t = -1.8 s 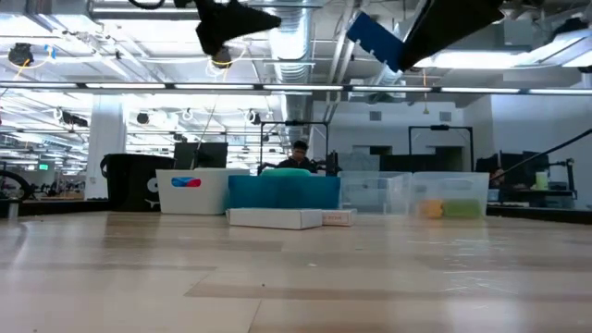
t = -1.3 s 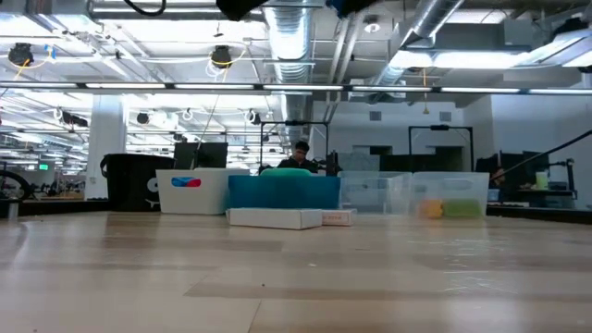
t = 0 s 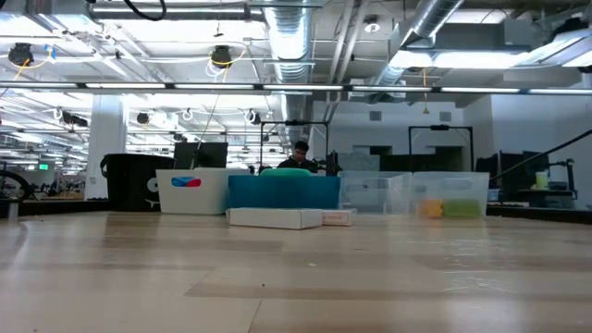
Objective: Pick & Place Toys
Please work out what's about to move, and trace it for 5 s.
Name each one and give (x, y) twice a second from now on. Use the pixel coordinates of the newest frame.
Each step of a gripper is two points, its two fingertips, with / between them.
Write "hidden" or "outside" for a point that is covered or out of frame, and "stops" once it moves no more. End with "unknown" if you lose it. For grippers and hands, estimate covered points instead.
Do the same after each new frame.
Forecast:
blue toy block: hidden hidden hidden hidden hidden (261, 24) (251, 69) (222, 105) (215, 118) (228, 119) (250, 90)
robot's left gripper: outside outside outside outside outside (256, 16)/(262, 12) (246, 61)/(254, 61) (219, 96)/(228, 98) (211, 111)/(219, 113) (217, 113)/(225, 114) (253, 98)/(255, 89)
robot's right gripper: outside outside outside outside outside (370, 25)/(400, 64) (359, 38)/(391, 69) (341, 59)/(377, 77) (339, 61)/(375, 79) (339, 61)/(375, 79) (336, 57)/(373, 74)

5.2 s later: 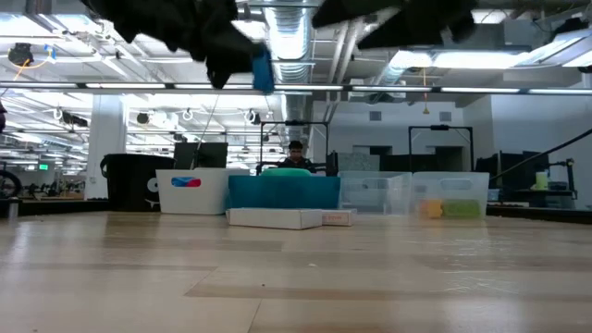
blue toy block: (262, 70) hidden hidden (289, 1) (290, 0) (288, 0) (286, 1) (285, 11) (272, 76) (147, 209) (108, 213)
robot's left gripper: (263, 69)/(261, 57) outside outside outside outside outside outside outside outside (205, 85)/(191, 61) (174, 155)/(157, 150)
robot's right gripper: (316, 25)/(358, 47) outside outside outside/(284, 2) outside/(285, 5) outside/(282, 6) outside/(272, 1) outside/(275, 4) outside outside outside

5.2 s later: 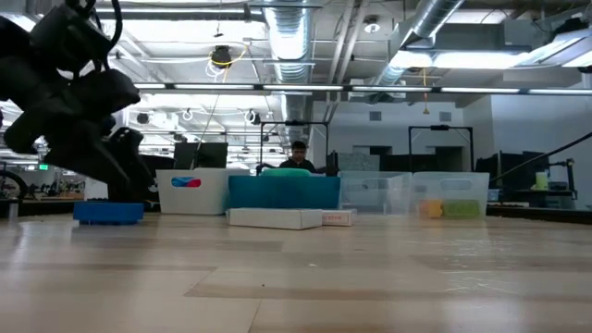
robot's left gripper: (154, 182)/(133, 184) (141, 193)/(113, 194) (140, 203)/(113, 207) (133, 217)/(119, 220) (218, 28)/(211, 14) outside outside outside outside stops

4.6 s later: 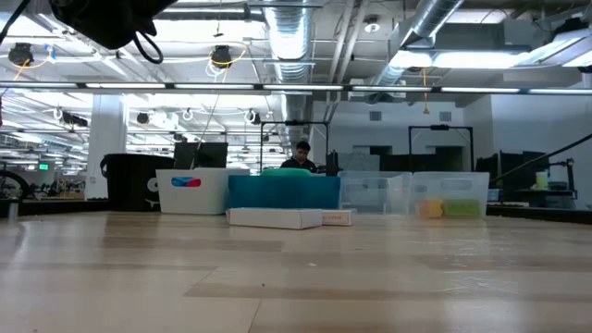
robot's left gripper: outside outside outside outside outside outside outside outside (226, 34)/outside (236, 27)/outside (235, 29)/outside
robot's right gripper: outside outside outside outside (428, 30)/(441, 32) (441, 97)/(453, 92) (428, 160)/(440, 156) (425, 167)/(446, 161) (378, 144)/(391, 146) (365, 131)/(384, 147) (333, 175)/(349, 190)

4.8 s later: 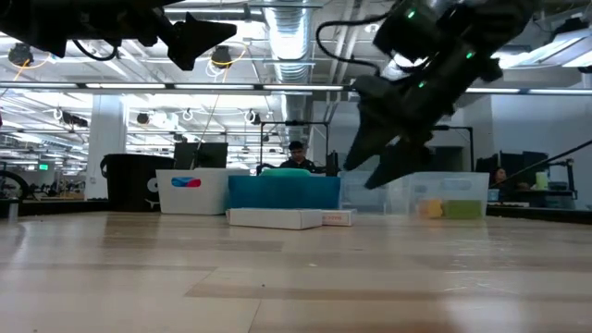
flat white cardboard box: (275, 218) (275, 218) (275, 218) (273, 218) (263, 218) (253, 218) stops
small box with pink lettering: (330, 217) (330, 217) (330, 217) (316, 217) (305, 217) (296, 216) (292, 216) (287, 216) stops
robot's left gripper: (235, 28)/outside (235, 29)/outside (235, 30)/outside (235, 30)/outside (235, 30)/outside (235, 34)/outside (234, 39)/(212, 2) (214, 125)/(197, 109) (203, 210)/(198, 218) (212, 214)/(198, 224) (217, 207)/(206, 219)
robot's right gripper: (347, 169)/(368, 186) (333, 175)/(348, 189) (335, 178)/(350, 191) (335, 200)/(352, 211) (312, 228)/(335, 237) (305, 218)/(333, 227) (287, 173)/(317, 177) (270, 158)/(302, 167) (262, 163)/(294, 168) (258, 159)/(291, 165) (250, 169)/(280, 172)

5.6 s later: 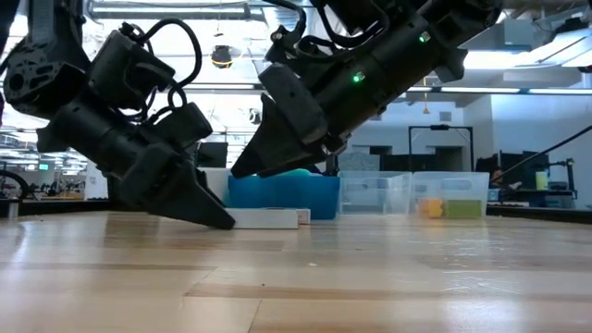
flat white cardboard box: (253, 218) (228, 212) (180, 141) (153, 107) (143, 42) (143, 26) (141, 17) (178, 0) (270, 13) (316, 60) (344, 89)
robot's left gripper: (232, 224)/(229, 230) (221, 219)/(204, 217) (182, 132)/(160, 113) (158, 119)/(128, 94) (159, 68)/(119, 25) (166, 56)/(127, 10) (170, 47)/outside (197, 49)/outside (210, 36)/outside (207, 38)/(199, 4) (207, 40)/(199, 7)
robot's right gripper: (236, 172)/(259, 173) (232, 169)/(253, 170) (181, 85)/(204, 108) (176, 78)/(200, 96) (191, 53)/(212, 38) (181, 36)/(202, 22) (177, 22)/(184, 19) outside (278, 16)/(284, 12) (319, 44)/(324, 39) (365, 133)/(368, 129)

